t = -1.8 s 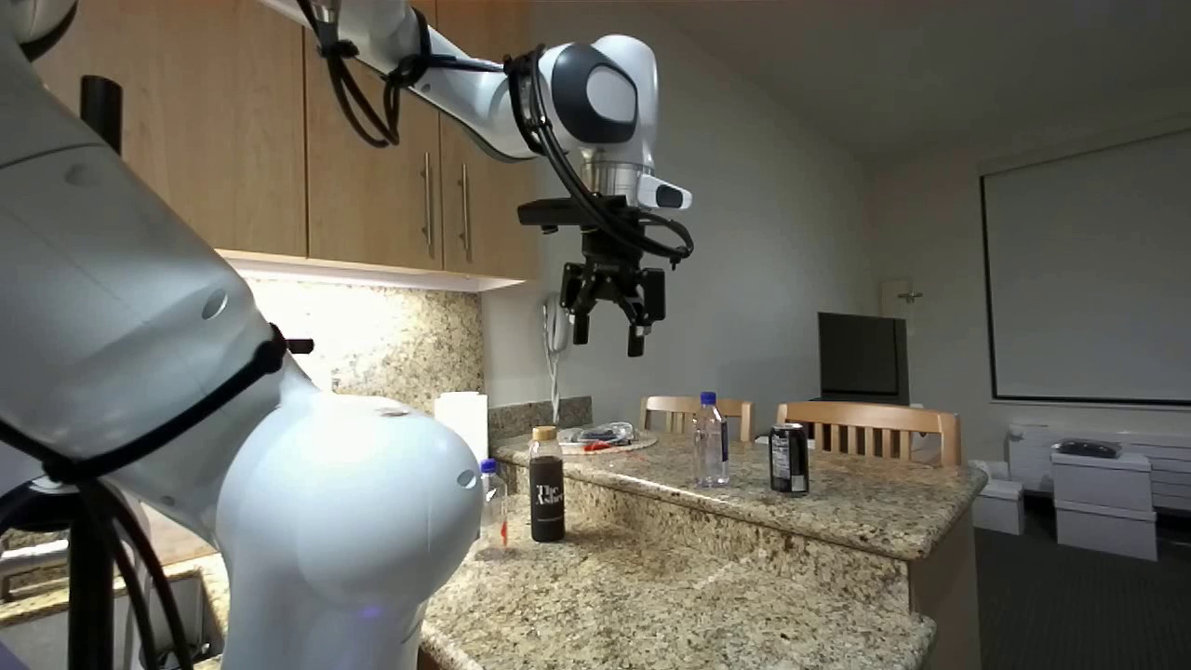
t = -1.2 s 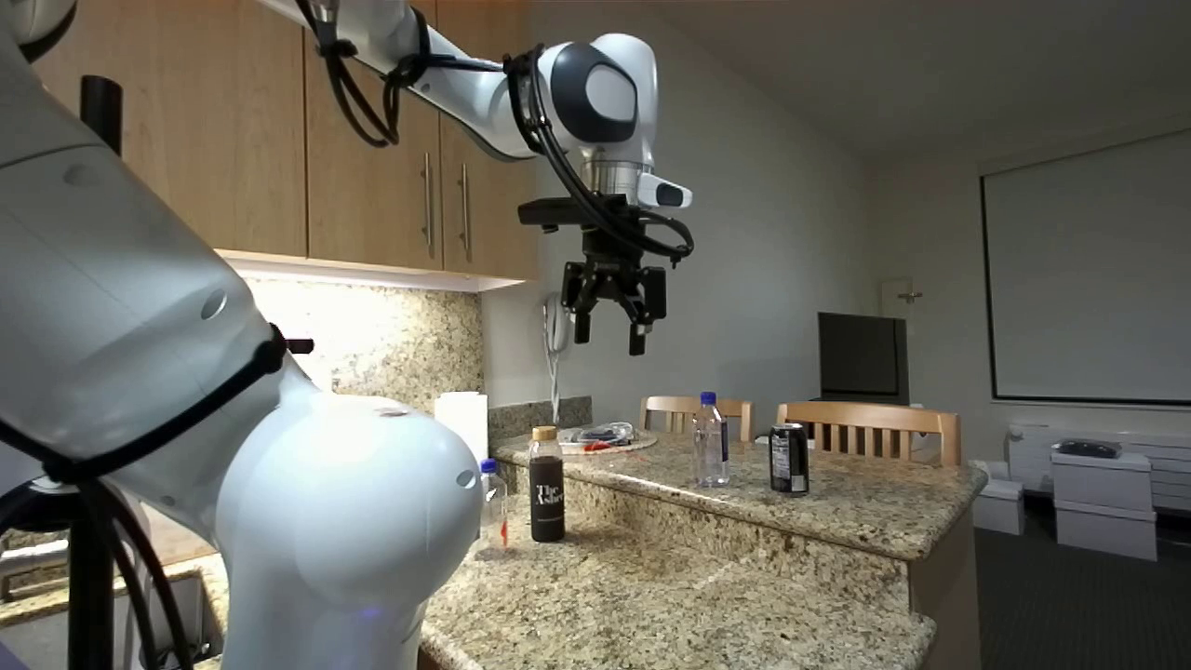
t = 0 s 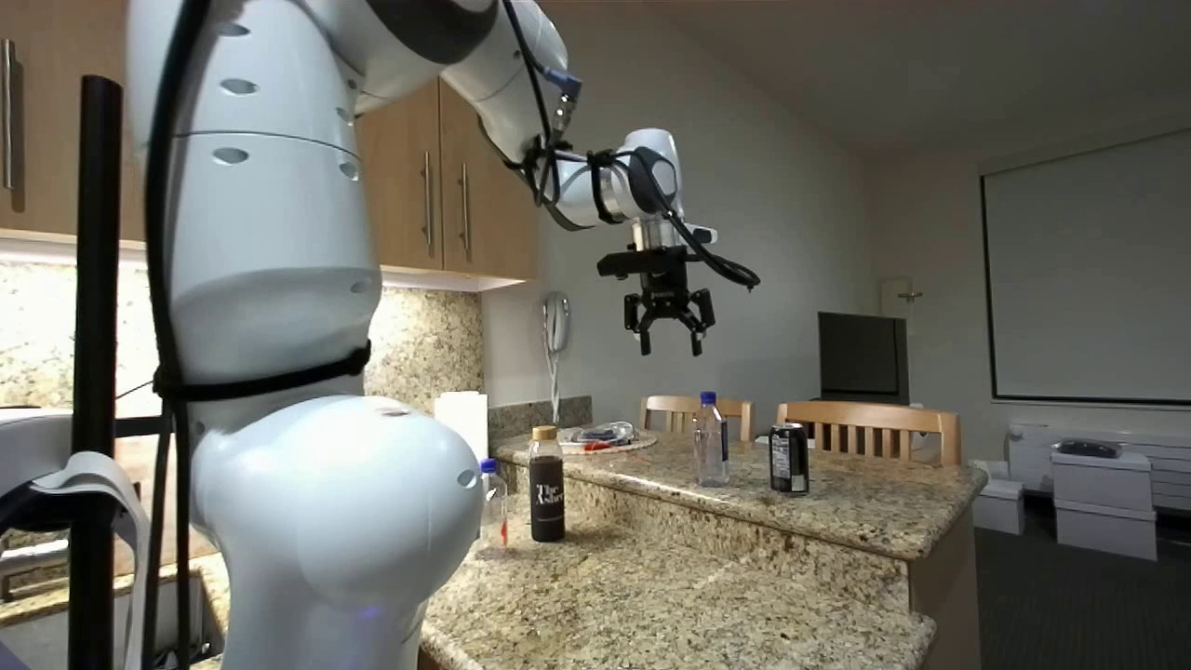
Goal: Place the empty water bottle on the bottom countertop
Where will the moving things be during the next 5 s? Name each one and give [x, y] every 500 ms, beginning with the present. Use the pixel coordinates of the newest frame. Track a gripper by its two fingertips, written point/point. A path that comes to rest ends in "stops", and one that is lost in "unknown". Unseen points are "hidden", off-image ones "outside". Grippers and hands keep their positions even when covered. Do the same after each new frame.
clear water bottle with blue cap: [711, 443] [711, 443] [711, 443] [711, 443] [710, 443] [708, 442] [706, 441] [703, 438] [700, 434] [695, 420] [688, 396]
gripper: [696, 355]/[650, 355] [707, 368]/[664, 367] [718, 379]/[677, 380] [731, 385]/[689, 386] [732, 393]/[691, 393] [723, 401]/[690, 399] [712, 409]/[696, 407] [712, 408]/[697, 407] [706, 401]/[691, 400] [702, 387]/[687, 386] [696, 361]/[680, 360]

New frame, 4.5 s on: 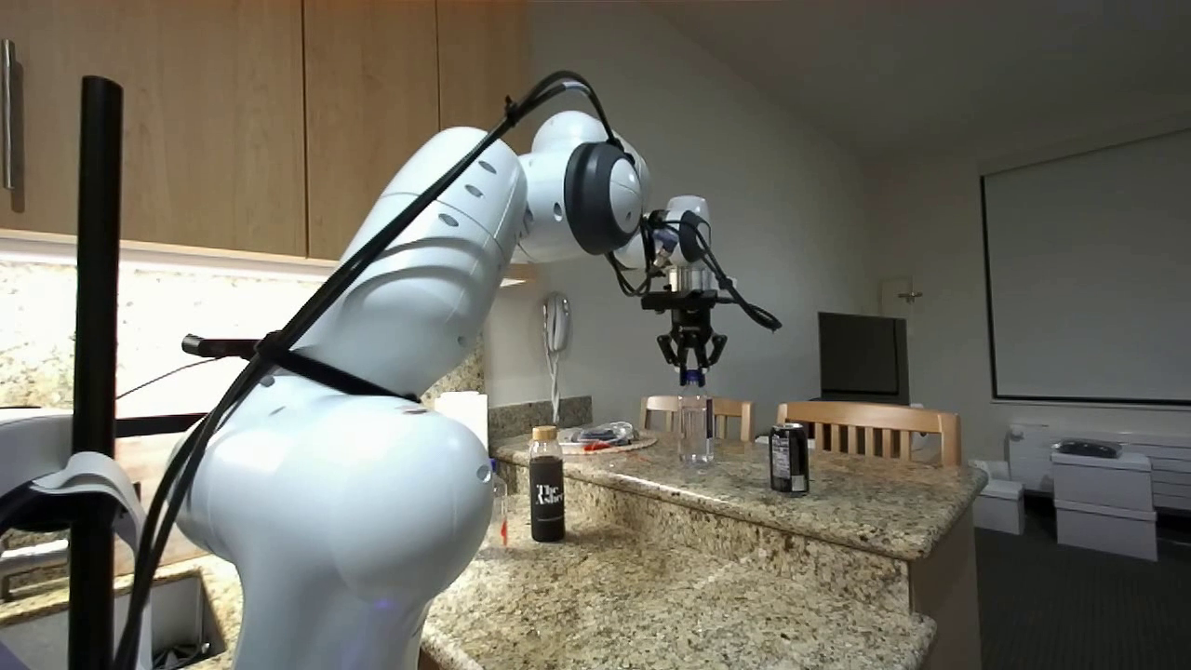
clear water bottle with blue cap: [694, 419] [687, 394] [677, 387] [664, 407] [664, 440] [663, 471] [660, 485] [655, 485] [650, 484] [648, 501] [656, 530]
gripper: [702, 386]/[686, 385] [695, 359]/[680, 359] [685, 349]/[669, 349] [673, 362]/[656, 361] [674, 397]/[657, 395] [673, 432]/[655, 429] [665, 442]/[647, 438] [657, 435]/[640, 432] [655, 438]/[637, 435] [657, 453]/[639, 449] [664, 482]/[647, 477]

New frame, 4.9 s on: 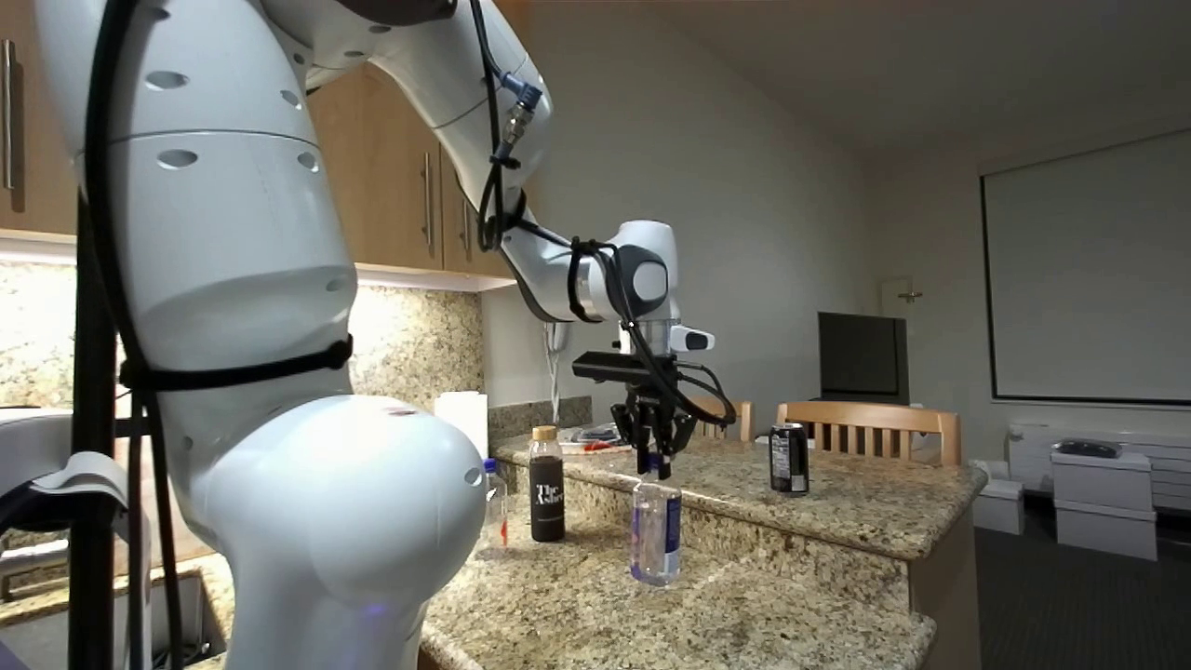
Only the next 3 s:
clear water bottle with blue cap: [655, 527] [659, 551] [656, 559] stops
gripper: [664, 479]/[646, 474] [666, 501]/[648, 496] [663, 509]/[646, 504] [669, 507]/[641, 499] [679, 501]/[631, 487] [666, 499]/[619, 482] [665, 481]/[618, 467]

